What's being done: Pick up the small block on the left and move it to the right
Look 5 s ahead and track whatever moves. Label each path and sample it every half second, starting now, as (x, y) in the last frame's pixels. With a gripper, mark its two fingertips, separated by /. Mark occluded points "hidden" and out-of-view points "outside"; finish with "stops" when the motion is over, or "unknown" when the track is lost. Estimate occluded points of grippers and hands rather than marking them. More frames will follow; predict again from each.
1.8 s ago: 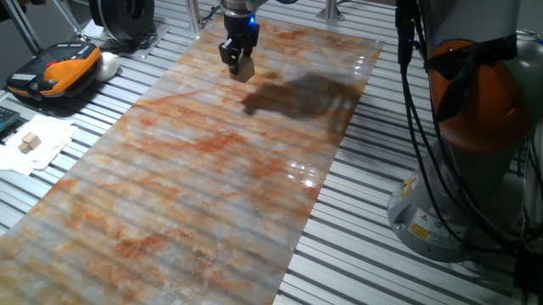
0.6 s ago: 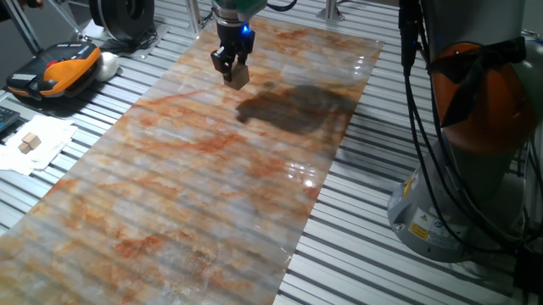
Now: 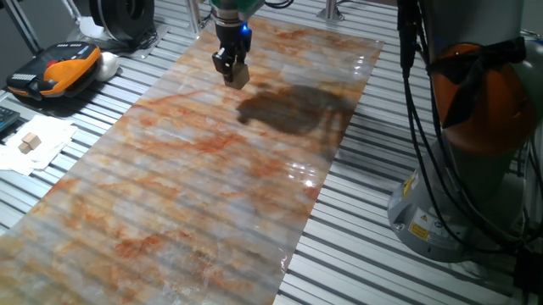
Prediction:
small wooden block: (237, 76) (236, 76) (235, 76) (235, 76) (235, 76) (235, 76) (235, 75) (231, 75) (221, 75) (205, 79) (193, 87)
gripper: (229, 79)/(240, 69) (230, 79)/(239, 69) (230, 79)/(238, 69) (230, 79)/(238, 70) (230, 79)/(237, 70) (230, 79)/(238, 70) (229, 79)/(237, 70) (225, 79)/(232, 69) (213, 79)/(222, 69) (197, 82)/(208, 72) (183, 91)/(196, 80)

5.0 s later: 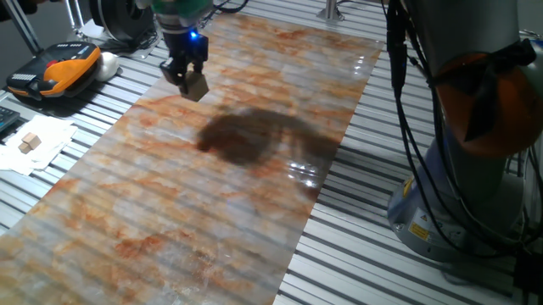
small wooden block: (193, 87) (178, 100) (165, 109) (155, 117) (147, 125) (148, 130) (149, 132) (149, 132) (148, 131) stops
gripper: (183, 91)/(196, 80) (170, 101)/(185, 91) (155, 111)/(171, 100) (144, 122)/(158, 109) (136, 128)/(151, 115) (138, 133)/(153, 119) (138, 136)/(153, 122) stops

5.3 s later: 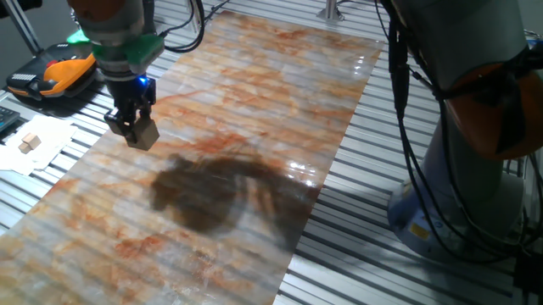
small wooden block: (142, 134) (117, 134) (94, 146) (76, 161) (76, 161) (77, 162) (76, 162) (76, 162) (76, 162) (75, 164) (76, 168)
gripper: (132, 138)/(145, 124) (104, 137)/(120, 123) (80, 153)/(98, 138) (58, 166)/(79, 150) (59, 166)/(80, 150) (60, 167)/(80, 151) (59, 167)/(79, 151) (59, 167)/(79, 151) (58, 167)/(80, 151) (58, 167)/(79, 151) (59, 171)/(80, 154)

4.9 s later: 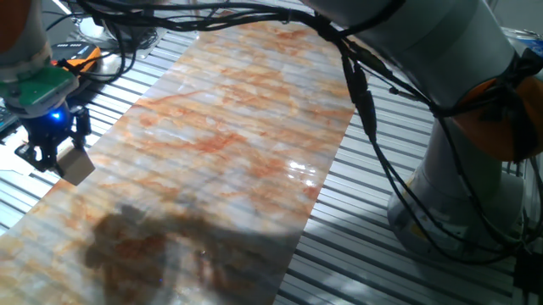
small wooden block: (75, 166) (83, 175) (92, 183) (101, 195) (107, 210) (109, 222) (106, 232) (105, 238) (107, 243) (110, 248) (112, 253)
gripper: (57, 170)/(78, 153) (64, 176)/(84, 158) (73, 186)/(93, 168) (87, 198)/(107, 180) (90, 213)/(110, 195) (91, 224)/(111, 205) (88, 235)/(109, 216) (86, 245)/(107, 225) (88, 249)/(108, 229) (91, 253)/(111, 234) (94, 258)/(114, 239)

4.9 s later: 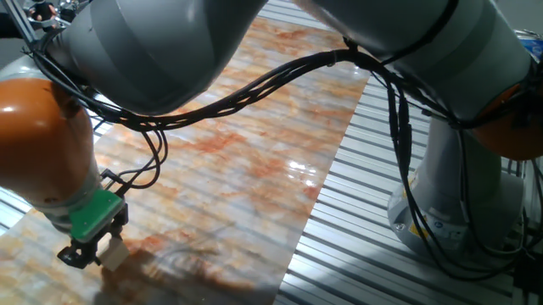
gripper: (94, 258)/(113, 238) (95, 261)/(115, 241) (95, 262)/(115, 242) (95, 262)/(114, 242) (94, 263)/(113, 243) (94, 263)/(113, 243) (94, 263)/(113, 243) (88, 267)/(116, 241) (86, 268)/(115, 240) (81, 269)/(112, 241) (80, 266)/(110, 239)

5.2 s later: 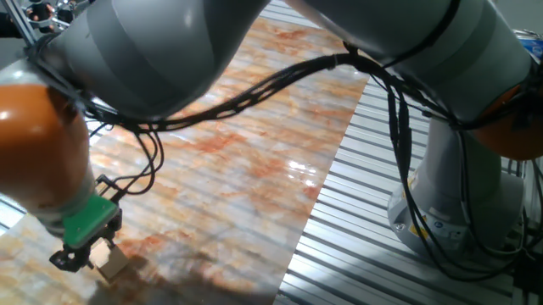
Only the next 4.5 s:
gripper: (83, 264)/(107, 242) (89, 248)/(96, 242) (94, 226)/(94, 226) (100, 192)/(100, 192) (111, 162)/(111, 162) (122, 154)/(122, 154) (126, 152)/(126, 152) (136, 147)/(136, 147) stops

